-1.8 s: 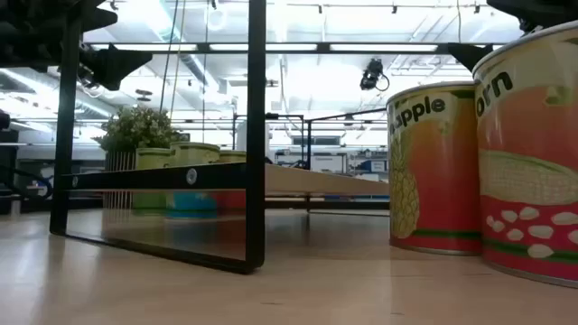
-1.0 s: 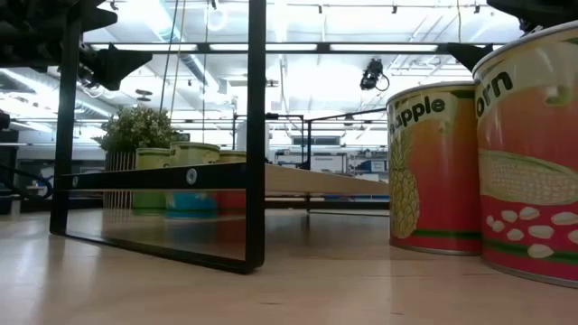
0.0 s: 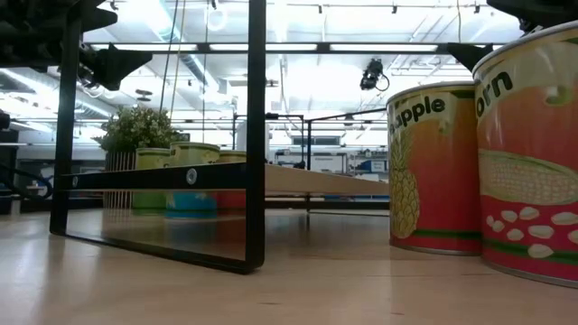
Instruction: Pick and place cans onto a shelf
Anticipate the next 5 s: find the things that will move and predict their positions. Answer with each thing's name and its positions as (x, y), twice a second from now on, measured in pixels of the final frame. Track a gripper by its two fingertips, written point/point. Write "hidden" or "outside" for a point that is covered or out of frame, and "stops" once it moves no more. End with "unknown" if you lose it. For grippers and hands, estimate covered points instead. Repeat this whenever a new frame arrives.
robot's left gripper: (151, 56)/(117, 20) (151, 56)/(117, 20) (151, 56)/(117, 20) (151, 56)/(117, 20) (151, 56)/(117, 20) (154, 50)/(124, 16) (150, 17)/outside (151, 20)/outside (153, 29)/outside (154, 33)/outside (153, 31)/outside
robot's right gripper: (483, 2)/(444, 48) (483, 2)/(444, 48) (483, 2)/(444, 48) (483, 2)/(444, 48) (483, 2)/(444, 48) outside/(446, 39) (442, 38)/(440, 66) (432, 69)/(426, 93) (440, 104)/(426, 125) (446, 80)/(425, 109) (573, 41)/(544, 84)

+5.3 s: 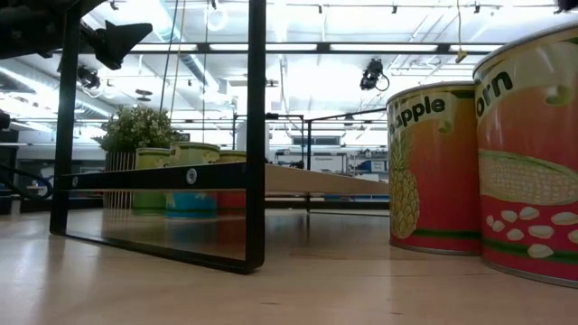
green can: hidden hidden hidden hidden hidden (411, 120) (387, 134) (369, 144) (373, 146) (378, 147) (372, 147)
robot's left gripper: (152, 27)/outside (150, 24)/outside (150, 25)/outside (150, 29)/outside (151, 31)/outside (151, 33)/outside (152, 49)/(118, 1) (152, 51)/(119, 2) (152, 52)/(119, 3) (152, 55)/(119, 7) (152, 56)/(120, 11)
robot's right gripper: outside outside outside outside outside (439, 125)/(443, 129) (375, 130)/(344, 128) (378, 152)/(339, 146) (385, 156)/(339, 147) (392, 145)/(352, 135) (381, 142)/(345, 130)

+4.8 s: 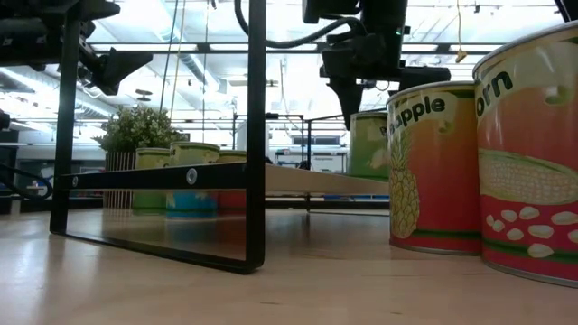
robot's left gripper: (152, 57)/(119, 11) (152, 55)/(120, 13) (154, 59)/(128, 19) (156, 64)/(135, 24) (156, 63)/(135, 25) (156, 63)/(135, 24) (156, 63)/(135, 24) (156, 65)/(135, 26) (156, 63)/(135, 25) (157, 59)/(140, 24) (157, 59)/(140, 25)
robot's right gripper: (390, 142)/(350, 131) (385, 143)/(349, 132) (383, 125)/(346, 120) (331, 109)/(307, 101) (351, 117)/(325, 107) (369, 120)/(341, 110) (384, 120)/(354, 111) (322, 94)/(308, 90) (258, 87)/(261, 92) (236, 98)/(239, 98) (208, 113)/(208, 114)

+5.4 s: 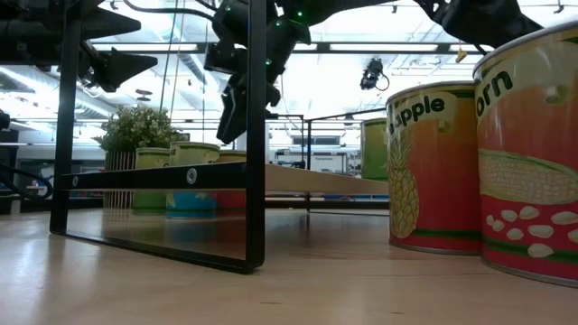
red pineapple can: (236, 181) (236, 181) (238, 177) (259, 144) (294, 148) (315, 153) (320, 153) (322, 153) (323, 153) stops
robot's right gripper: (224, 140)/(218, 136) (233, 162)/(224, 157) (235, 167)/(228, 162) (258, 122)/(251, 120) (298, 132)/(290, 137) (321, 148)/(312, 149) (327, 147)/(314, 142) (338, 144)/(326, 137) (334, 122)/(323, 115) (285, 121)/(279, 110) (299, 133)/(294, 121)

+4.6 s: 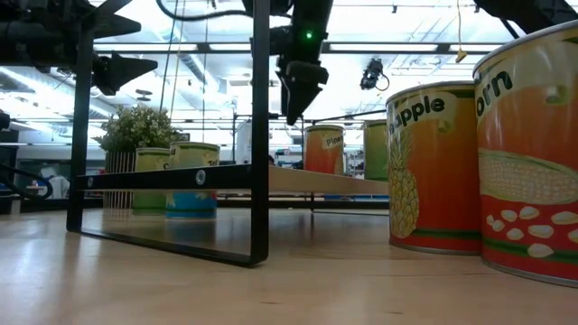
blue tomato can: (193, 180) (193, 180) (193, 180) (193, 180) (193, 180) (193, 180) (193, 180) (193, 180) (194, 180) (198, 167) (226, 137)
robot's left gripper: (157, 65)/(140, 28) (157, 66)/(141, 30) (157, 67)/(141, 31) (156, 77)/(140, 44) (157, 68)/(140, 33) (157, 69)/(140, 33) (157, 69)/(140, 33) (157, 69)/(140, 33) (157, 68)/(140, 32) (157, 69)/(140, 34) (157, 72)/(140, 38)
robot's right gripper: (289, 125)/(284, 114) (302, 134)/(296, 121) (248, 104)/(246, 104) (189, 99)/(194, 101) (168, 70)/(183, 79) (168, 105)/(182, 109) (180, 136)/(194, 135) (191, 154)/(203, 153) (191, 149)/(202, 151) (193, 138)/(202, 138) (209, 105)/(215, 111)

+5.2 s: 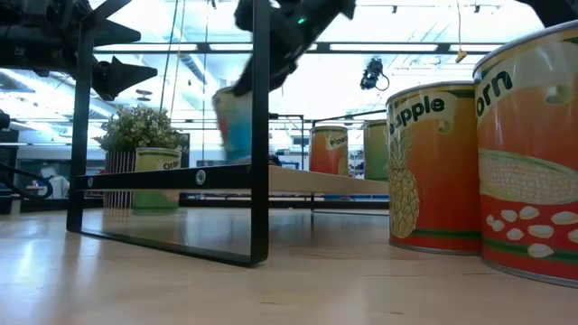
blue tomato can: (243, 123) (284, 130) (294, 137) (297, 141) (300, 143) (303, 145) stops
robot's left gripper: (157, 72)/(140, 38) (157, 71)/(140, 36) (157, 70)/(141, 35) (158, 71)/(142, 36) (158, 71)/(142, 36) (158, 71)/(142, 36) (158, 71)/(142, 36) (159, 74)/(144, 39) (165, 101)/(160, 75) (171, 91)/(167, 64) (172, 80)/(167, 53)
robot's right gripper: (234, 92)/(237, 102) (278, 98)/(286, 102) (283, 108)/(306, 111) (286, 117)/(310, 121) (289, 117)/(317, 116) (297, 113)/(322, 106) (284, 103)/(304, 99) (286, 125)/(300, 107) (265, 92)/(279, 86) (364, 100)/(343, 111) (514, 78)/(487, 97)

